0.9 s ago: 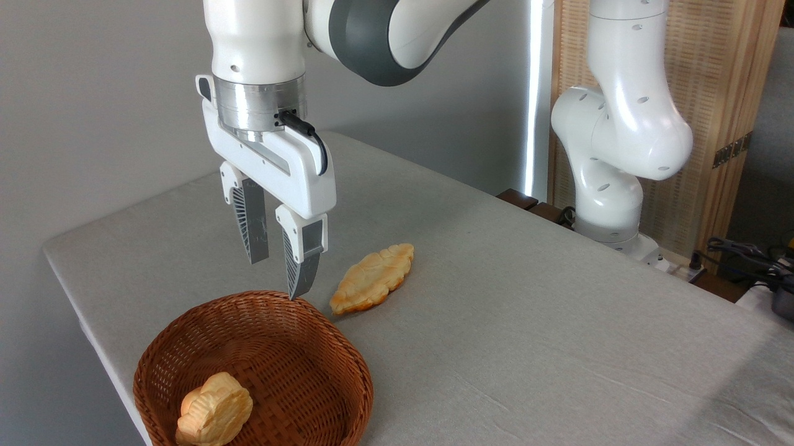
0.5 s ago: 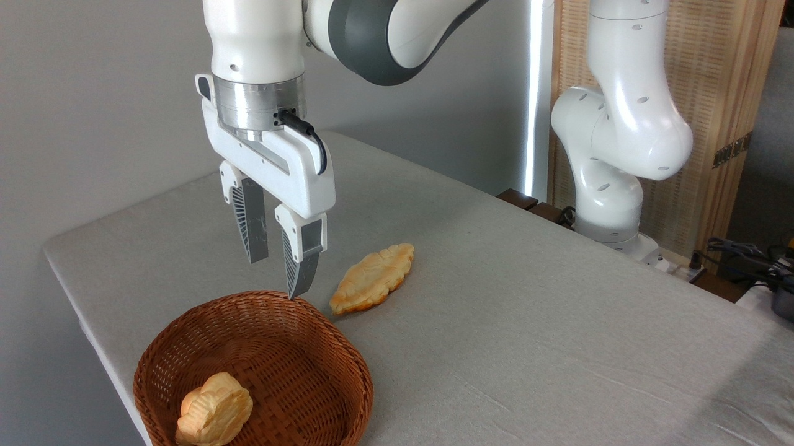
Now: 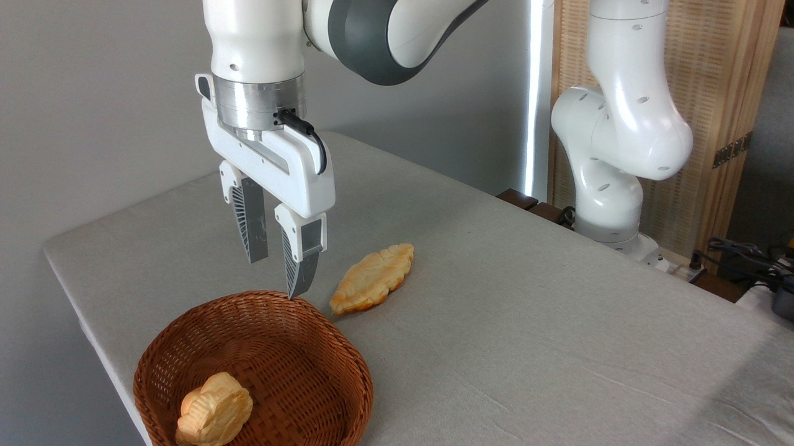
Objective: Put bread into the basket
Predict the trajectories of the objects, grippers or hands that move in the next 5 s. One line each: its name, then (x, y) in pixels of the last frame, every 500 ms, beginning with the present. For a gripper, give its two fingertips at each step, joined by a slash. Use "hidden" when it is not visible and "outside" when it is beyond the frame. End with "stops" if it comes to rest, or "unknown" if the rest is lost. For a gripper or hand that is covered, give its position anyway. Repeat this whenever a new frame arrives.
long oval golden bread: (372, 279) (372, 279) (372, 279) (372, 279) (370, 275) (371, 279) (373, 280) (373, 280) (358, 262) (320, 257) (270, 265)
white gripper with gray fingers: (258, 260)/(299, 296) (292, 255)/(329, 289) (325, 250)/(360, 281) (342, 259)/(381, 285) (347, 278)/(383, 302) (349, 280)/(383, 304) (349, 280)/(382, 304) (350, 281)/(377, 299) (335, 261)/(359, 278) (298, 254)/(322, 272) (250, 259)/(275, 279)

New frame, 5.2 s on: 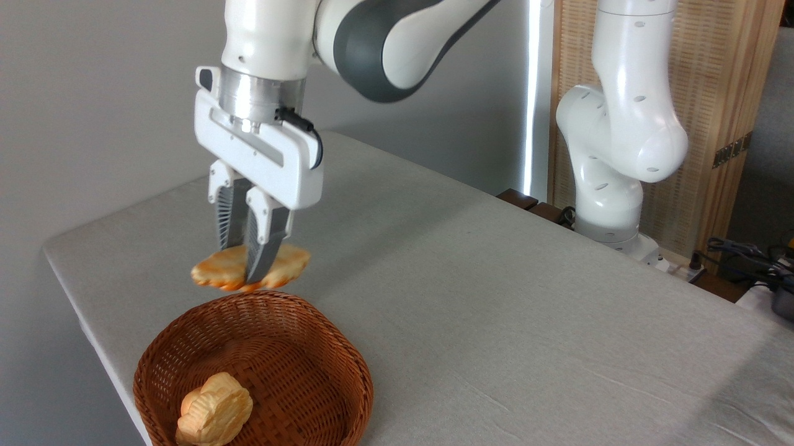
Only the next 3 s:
long oval golden bread: (251, 268) (216, 310) (212, 320) (207, 351) (205, 370) stops
white gripper with gray fingers: (231, 261)/(256, 281) (192, 302)/(218, 330) (189, 310)/(216, 342) (185, 309)/(221, 344) (197, 300)/(238, 336) (234, 278)/(275, 311) (264, 260)/(304, 291)

